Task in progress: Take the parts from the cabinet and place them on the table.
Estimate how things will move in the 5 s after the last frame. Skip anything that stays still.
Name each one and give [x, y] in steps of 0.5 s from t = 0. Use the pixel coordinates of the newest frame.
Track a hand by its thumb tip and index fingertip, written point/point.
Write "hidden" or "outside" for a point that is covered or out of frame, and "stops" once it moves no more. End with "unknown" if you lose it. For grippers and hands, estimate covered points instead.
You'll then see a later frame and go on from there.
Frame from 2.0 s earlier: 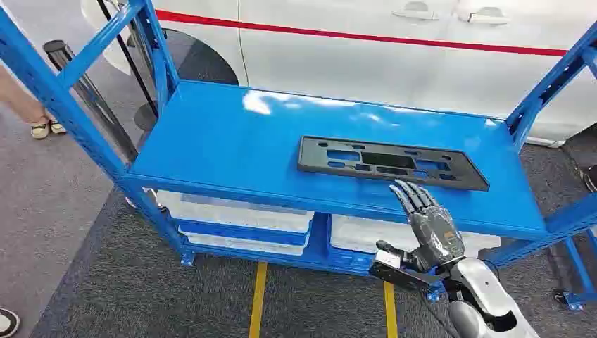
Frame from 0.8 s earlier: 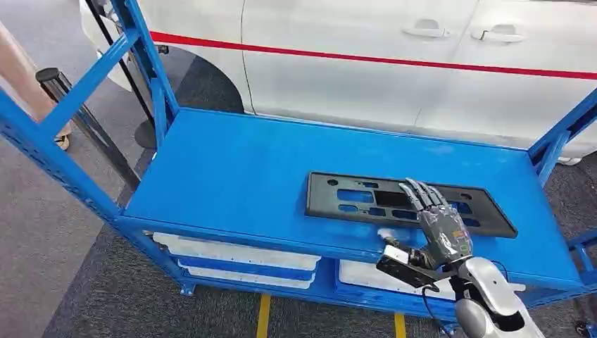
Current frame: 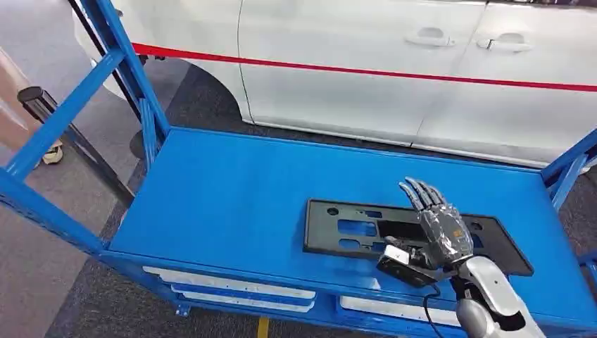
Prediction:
black license plate holder: [411, 234] [405, 255] [413, 271] [413, 273] [413, 274] [413, 274] [413, 274] [413, 274] [413, 274] [415, 271] [418, 264]
right robot hand: [386, 239]/[399, 183] [389, 239]/[402, 184] [389, 236]/[403, 181] [395, 255]/[408, 196] [401, 271]/[416, 207] [410, 294]/[424, 224] [424, 323]/[431, 247] [421, 327]/[422, 252] [410, 318]/[404, 247] [408, 304]/[400, 247] [409, 292]/[404, 261]

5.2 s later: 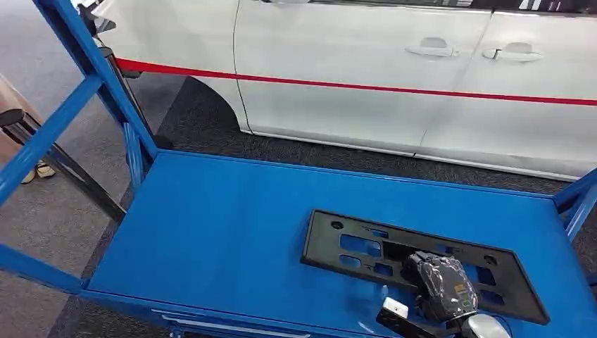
black license plate holder: [420, 261] [421, 260] [421, 260] [419, 233] [424, 237] [424, 236] [425, 235] [422, 234] stops
right robot hand: [409, 288]/[405, 267] [411, 286]/[407, 264] [411, 286]/[407, 264] [431, 271]/[424, 241] [437, 273]/[428, 245] [439, 275]/[430, 245] [440, 273]/[432, 243] stops

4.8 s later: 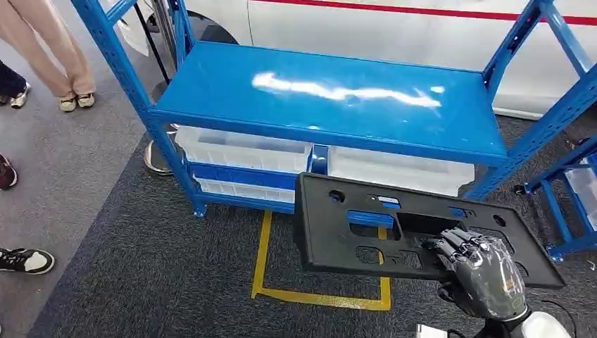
black license plate holder: [423, 234] [422, 227] [423, 219] [422, 215] [421, 214] [419, 212] [416, 214] [415, 213] [412, 215] [410, 220] [409, 223]
right robot hand: [440, 272]/[433, 243] [439, 265]/[431, 235] [439, 258]/[430, 228] [438, 254]/[429, 224] [437, 252]/[428, 223] [435, 251]/[426, 221] [434, 251]/[425, 221] [434, 251]/[424, 220] [432, 253]/[423, 223] [430, 258]/[420, 228] [428, 261]/[417, 232]

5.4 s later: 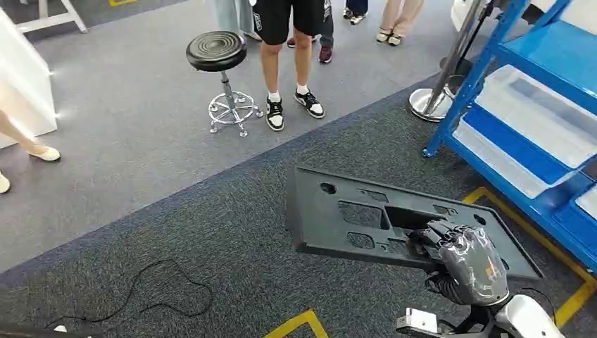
black license plate holder: [409, 226] [406, 225] [406, 226] [403, 226] [396, 223] [389, 219] [385, 217] [381, 214] [379, 207] [383, 196] [385, 195]
right robot hand: [427, 263]/[415, 235] [425, 263]/[412, 234] [424, 263]/[411, 234] [421, 263]/[409, 234] [415, 260]/[402, 232] [409, 256]/[396, 229] [406, 251]/[391, 225] [402, 247]/[386, 222] [399, 238]/[383, 215] [398, 225]/[383, 200] [398, 223]/[383, 197]

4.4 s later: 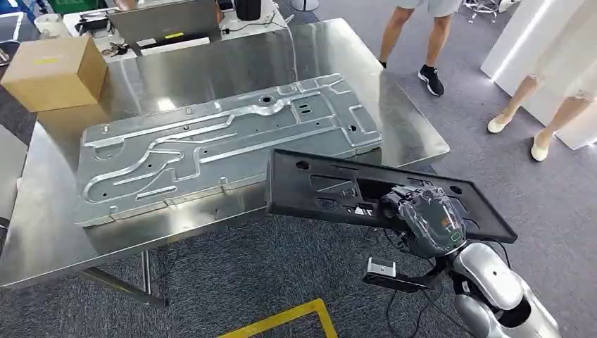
black license plate holder: [382, 196] [385, 195] [396, 173] [395, 161] [392, 165] [390, 171] [389, 174] [387, 175] [385, 176] [384, 183] [383, 199]
right robot hand: [397, 226]/[383, 201] [398, 224]/[383, 198] [401, 199]/[385, 175] [397, 187]/[380, 164] [394, 190]/[377, 167] [392, 195]/[376, 172] [390, 197]/[374, 174] [388, 198]/[372, 174] [386, 198]/[371, 174] [385, 206]/[370, 181] [379, 230]/[363, 193]

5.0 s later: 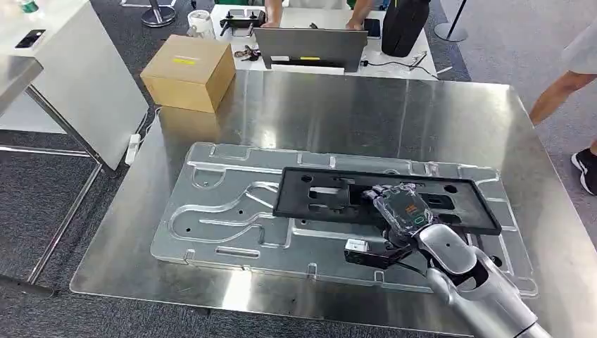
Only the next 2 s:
black license plate holder: [383, 199] [386, 201] [387, 201] [374, 193] [367, 188]
right robot hand: [379, 230]/[363, 193] [358, 239]/[356, 183] [347, 233]/[349, 174] [339, 240]/[339, 172] [334, 244]/[333, 171]

